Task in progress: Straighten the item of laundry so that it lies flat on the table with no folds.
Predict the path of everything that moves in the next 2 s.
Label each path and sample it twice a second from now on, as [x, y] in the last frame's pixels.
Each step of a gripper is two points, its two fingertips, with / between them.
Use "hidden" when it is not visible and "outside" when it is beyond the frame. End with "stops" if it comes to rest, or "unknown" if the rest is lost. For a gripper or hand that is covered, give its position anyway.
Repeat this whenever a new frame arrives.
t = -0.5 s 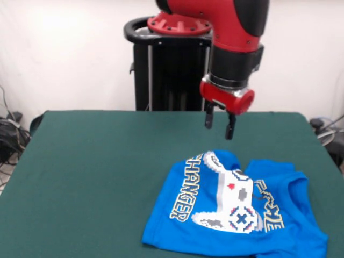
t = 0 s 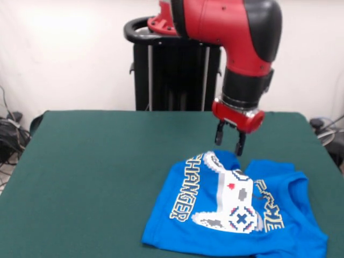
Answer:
gripper: [235, 151]/[221, 143] [235, 163]/[222, 155] [255, 169]/[241, 161] [272, 164]/[258, 157] [277, 163]/[262, 156]

